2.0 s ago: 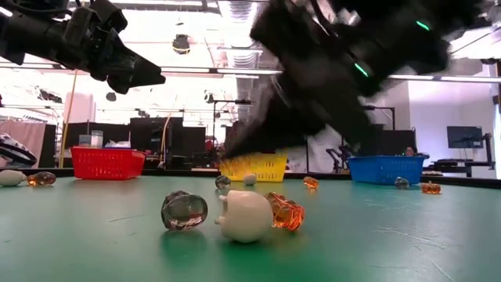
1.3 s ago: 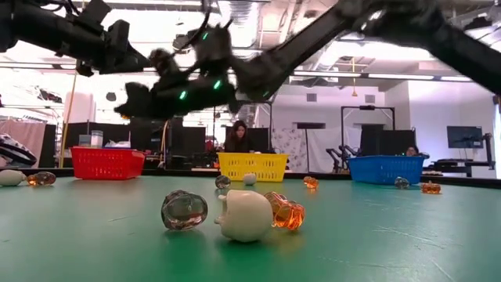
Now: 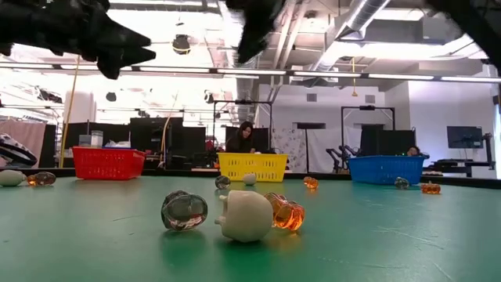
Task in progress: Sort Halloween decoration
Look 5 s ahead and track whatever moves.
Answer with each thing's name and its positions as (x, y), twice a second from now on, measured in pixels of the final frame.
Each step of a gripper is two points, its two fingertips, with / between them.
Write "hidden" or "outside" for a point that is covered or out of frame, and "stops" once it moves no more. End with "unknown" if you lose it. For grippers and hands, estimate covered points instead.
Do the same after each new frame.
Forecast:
robot's left gripper: (155, 52)/(150, 42) (28, 32)/outside outside outside outside outside outside outside outside outside outside
robot's right gripper: (239, 57)/(239, 65) (307, 0)/(301, 10) outside outside outside stops

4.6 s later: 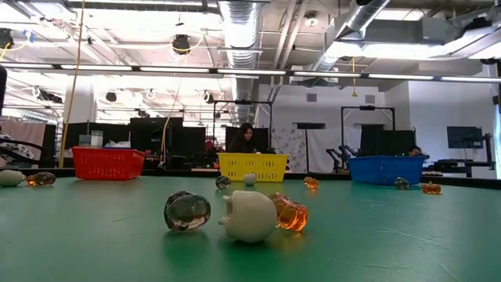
robot's left gripper: outside outside (188, 102)/(179, 105) (248, 135)/(249, 136) (245, 136)/(250, 137) (226, 64)/(224, 57) (203, 13)/(196, 7) (203, 27)/(197, 22) stops
robot's right gripper: outside outside outside outside outside (437, 35)/(427, 53) outside outside outside outside outside

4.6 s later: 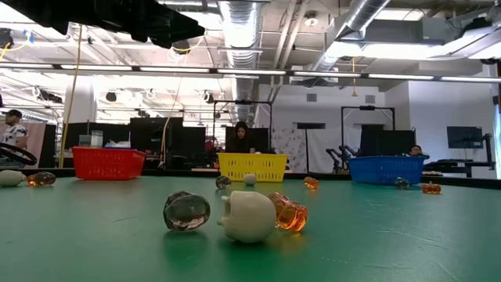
orange translucent pumpkin: (311, 183) (311, 183) (311, 183) (311, 183) (311, 183) (312, 183) (314, 183) (310, 181) (234, 155) (157, 128) (117, 128)
robot's left gripper: (203, 29)/(197, 25) (203, 29)/(197, 25) (200, 41)/(194, 38) (195, 56)/(188, 54) (191, 55)/(184, 53) (182, 34)/(171, 26) (181, 35)/(171, 27) (164, 28)/(154, 20) (161, 39)/(156, 33) (152, 34)/(147, 27) (152, 36)/(147, 31)
robot's right gripper: outside (447, 130)/(445, 136) (262, 112)/(267, 115) (244, 139)/(253, 141) (269, 131)/(277, 137) (295, 161)/(307, 160) (301, 200)/(317, 197) (306, 180)/(310, 180) (210, 99)/(214, 101) (124, 106)/(128, 108) (112, 119)/(118, 121)

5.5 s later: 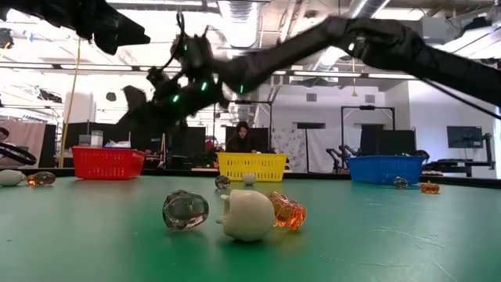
robot's left gripper: (150, 39)/(146, 32) (64, 54)/(36, 34) outside outside outside outside (117, 124)/(117, 125) (128, 139)/(129, 141) (157, 123)/(159, 120) (204, 118)/(195, 110) (73, 151)/(57, 149)
robot's right gripper: (120, 122)/(136, 128) (209, 78)/(216, 82) (260, 15)/(267, 27) outside/(291, 11) outside/(291, 11) outside/(290, 10) outside/(290, 8) outside/(294, 11) outside/(296, 15) (297, 0)/(299, 16) outside/(301, 15)

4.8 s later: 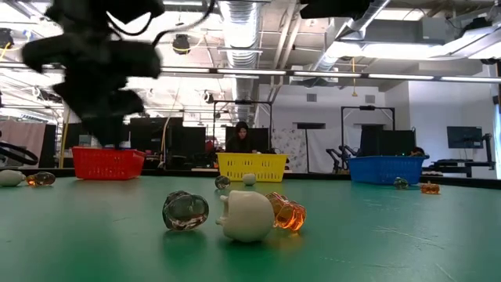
gray translucent skull: (45, 179) (45, 179) (45, 179) (44, 179) (46, 177) (106, 142) (269, 70) (362, 106) hidden hidden hidden
robot's left gripper: (121, 149)/(107, 143) (56, 168)/(38, 171) (58, 170)/(40, 173) (46, 186)/(26, 190) (37, 187)/(27, 189) (109, 147)/(103, 147) (271, 70)/(271, 69) (362, 104)/(366, 103) (378, 140)/(385, 139) (352, 122)/(360, 122) (255, 43)/(258, 41)
robot's right gripper: outside/(301, 15) outside/(302, 14) outside/(302, 14) outside/(302, 14) outside/(302, 14) outside/(302, 14) outside outside outside outside (318, 24)/(327, 32)

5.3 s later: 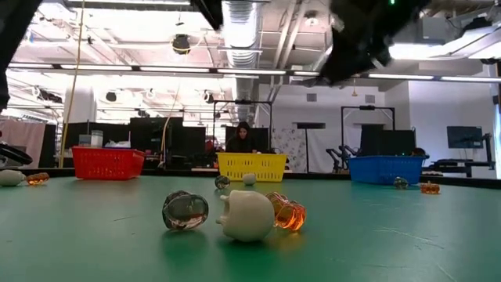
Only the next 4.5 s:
orange translucent pumpkin: (430, 188) (430, 188) (430, 188) (430, 188) (430, 188) (430, 188) (416, 187) (320, 132) (210, 108) (128, 122)
robot's left gripper: (220, 31)/(221, 28) (185, 4)/outside (159, 3)/outside (150, 3)/outside (150, 7)/outside (149, 10)/(137, 1) (149, 11)/(137, 2) outside outside outside
robot's right gripper: (317, 81)/(329, 86) (410, 145)/(424, 146) (327, 35)/(325, 69) (402, 150)/(416, 143) (402, 175)/(419, 172) (420, 188)/(438, 186) (420, 191)/(430, 191) (296, 109)/(301, 117) (189, 102)/(195, 107) (121, 124)/(126, 128)

